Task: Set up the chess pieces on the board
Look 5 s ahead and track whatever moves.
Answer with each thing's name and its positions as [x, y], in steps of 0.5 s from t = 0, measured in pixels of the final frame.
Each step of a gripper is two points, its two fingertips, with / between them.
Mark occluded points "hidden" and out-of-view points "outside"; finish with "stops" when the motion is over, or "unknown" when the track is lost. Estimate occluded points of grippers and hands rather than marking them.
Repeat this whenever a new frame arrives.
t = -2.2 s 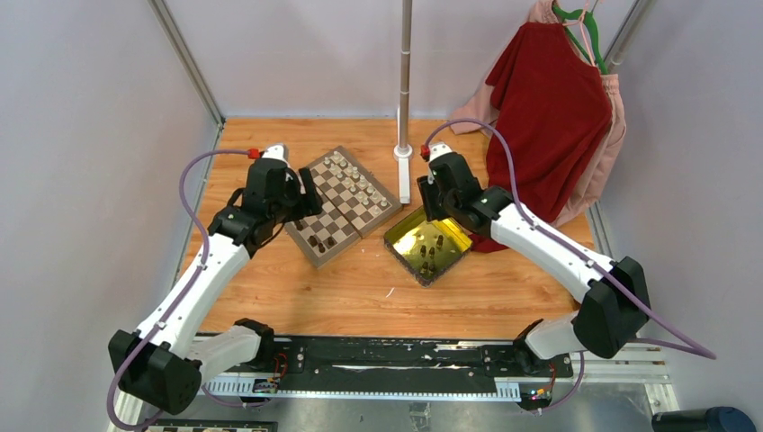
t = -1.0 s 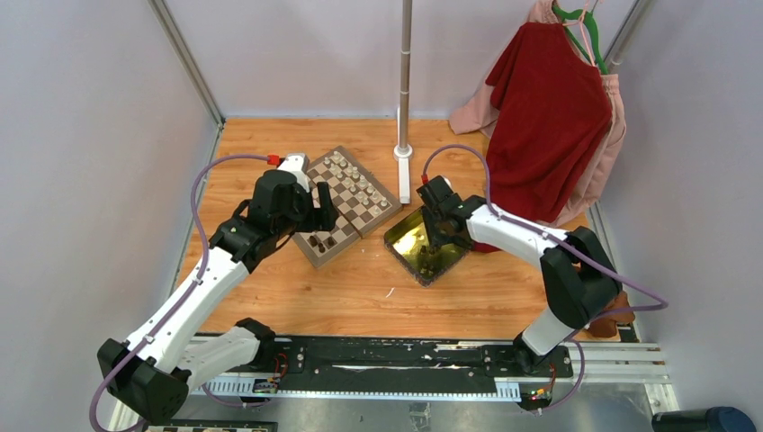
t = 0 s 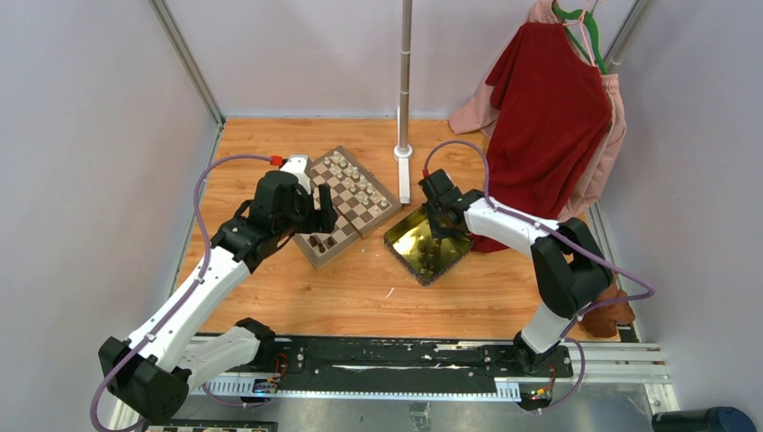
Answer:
dark chess piece: [436, 239] [432, 228] [417, 202] [361, 205] [322, 212] [303, 220] [300, 224] stops
left gripper: [330, 230]/[314, 230] [329, 230]/[312, 230] [321, 231]/[304, 231] [303, 229]/[287, 230] [293, 232]/[277, 234] [290, 237]/[273, 239] stops
right gripper: [433, 239]/[440, 237] [430, 227]/[437, 226] [414, 202]/[421, 202] [358, 205]/[366, 204] [318, 212]/[326, 210] [300, 220]/[308, 217] [298, 224]/[305, 221] stops

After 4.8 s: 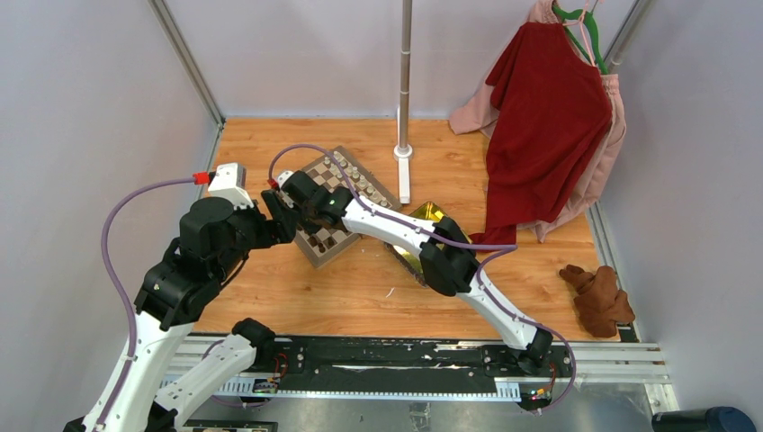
right gripper: [297, 226]/[304, 223] [297, 226]/[304, 223] [298, 228]/[305, 225] [303, 230]/[311, 227] [311, 232]/[319, 229] [319, 237]/[328, 233] [318, 239]/[327, 235] [315, 239]/[323, 235] [311, 239]/[319, 236] stops

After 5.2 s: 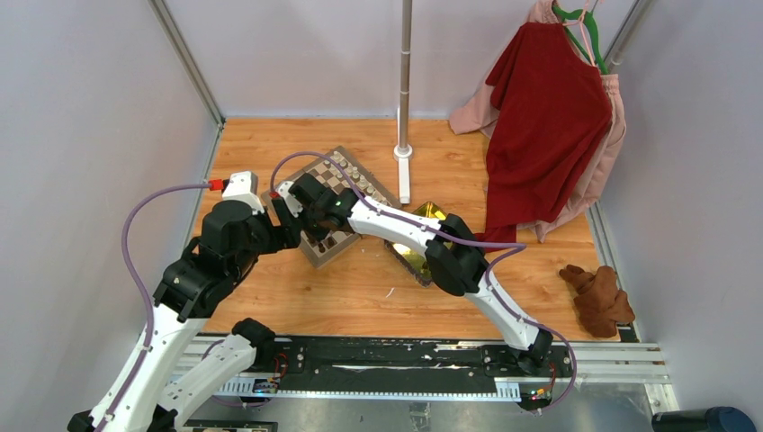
left gripper: [296, 246]/[279, 247] [296, 246]/[279, 247] [296, 246]/[279, 247] [294, 236]/[278, 238] [302, 222]/[286, 224] [327, 223]/[311, 224] [363, 232]/[348, 229] [401, 243]/[388, 237] [417, 251]/[407, 245] [425, 256]/[416, 250] [427, 254]/[419, 249]
right gripper: [305, 236]/[314, 233] [305, 236]/[314, 233] [305, 236]/[315, 233] [309, 233]/[319, 229] [344, 220]/[354, 216] [382, 220]/[394, 216] [416, 230]/[428, 227] [446, 244]/[458, 242] [466, 242]/[477, 241] stops

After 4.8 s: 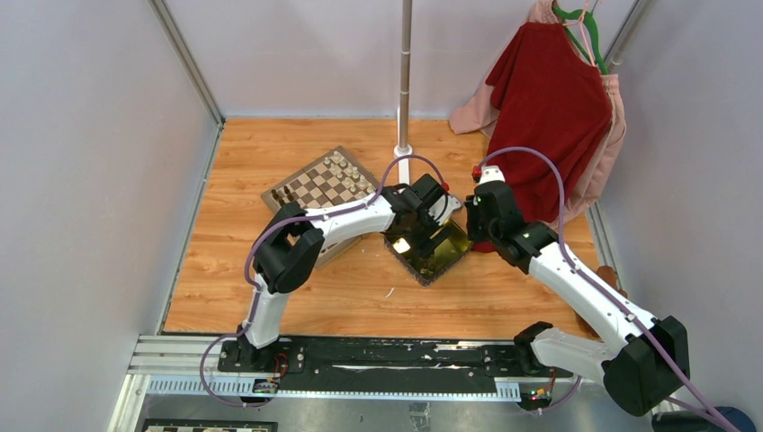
dark chess pawn: [423, 251] [423, 251] [423, 251] [422, 249] [422, 248] hidden hidden hidden hidden hidden [301, 209]
left gripper: [427, 255]/[418, 249] [427, 253]/[420, 248] [426, 252]/[420, 248] [425, 251]/[418, 247] [424, 248]/[418, 244] [413, 232]/[407, 229] [366, 202]/[359, 201] [342, 202]/[335, 201] [320, 204]/[313, 204] [304, 207]/[297, 207] [304, 209]/[297, 209]

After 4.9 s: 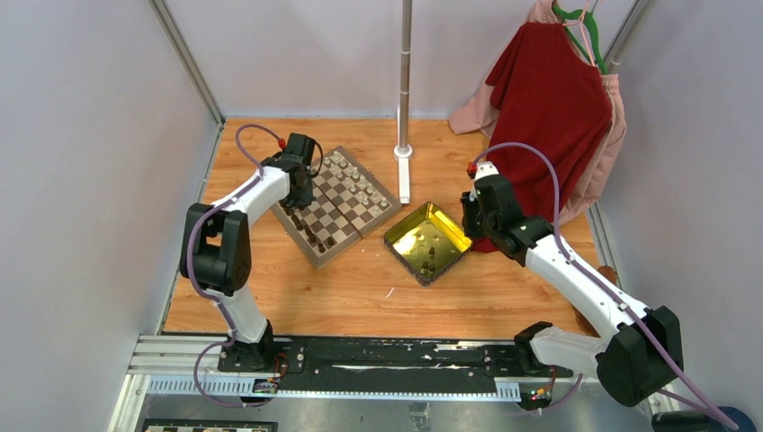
left gripper: [304, 208]/[297, 208] [305, 211]/[298, 211] [305, 211]/[298, 211] [305, 211]/[298, 211] [307, 211]/[298, 211] [308, 211]/[297, 211] [308, 210]/[297, 210] [312, 199]/[301, 199] [342, 196]/[331, 195] [389, 225]/[379, 222] [421, 249]/[412, 244]
right gripper: [466, 236]/[477, 235] [465, 234]/[476, 233] [464, 234]/[475, 233] [465, 233]/[475, 232] [465, 233]/[476, 232] [465, 233]/[476, 232] [465, 233]/[476, 232] [465, 233]/[475, 232] [463, 235]/[473, 234] [476, 237]/[487, 236] [490, 239]/[501, 238]

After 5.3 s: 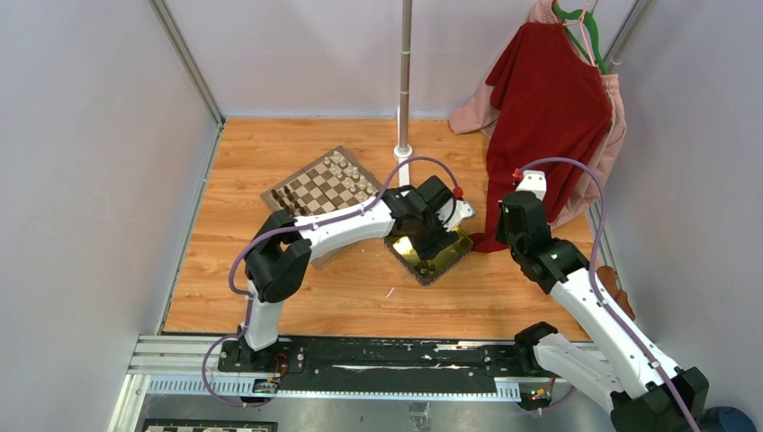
left gripper: [430, 259]/[421, 253] [433, 259]/[424, 253] [433, 257]/[426, 252] [434, 255]/[427, 251] [433, 254]/[427, 250] [431, 250]/[425, 246] [414, 235]/[408, 232] [376, 218]/[370, 216] [345, 222]/[338, 221] [327, 219]/[320, 219] [320, 216]/[312, 216]
right gripper: [498, 241]/[509, 241] [498, 242]/[509, 242] [498, 242]/[509, 242] [498, 242]/[509, 242] [498, 242]/[509, 242] [498, 242]/[509, 242] [496, 241]/[507, 241] [488, 236]/[498, 236] [478, 227]/[488, 227] stops

